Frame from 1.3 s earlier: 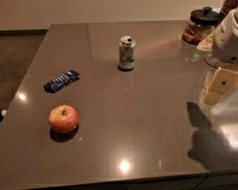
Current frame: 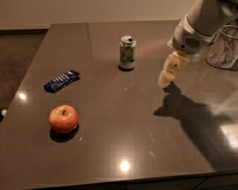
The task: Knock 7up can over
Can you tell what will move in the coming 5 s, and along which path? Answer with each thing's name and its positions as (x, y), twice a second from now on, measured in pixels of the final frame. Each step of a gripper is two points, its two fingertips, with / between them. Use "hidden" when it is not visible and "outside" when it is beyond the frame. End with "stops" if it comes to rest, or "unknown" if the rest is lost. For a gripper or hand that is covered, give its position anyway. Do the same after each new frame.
7up soda can: (127, 53) (127, 53) (127, 53) (127, 53) (126, 53) (128, 52) (133, 49) (144, 52) (153, 56) (159, 61) (160, 68)
robot gripper: (161, 85)/(168, 64) (139, 74)/(148, 55) (123, 65)/(134, 49) (113, 60)/(126, 45) (110, 56)/(124, 44) (115, 53)/(122, 45) (119, 50)/(126, 42) (130, 54)/(135, 45) (139, 60)/(142, 50) (144, 66)/(146, 57) (145, 76)/(145, 64)

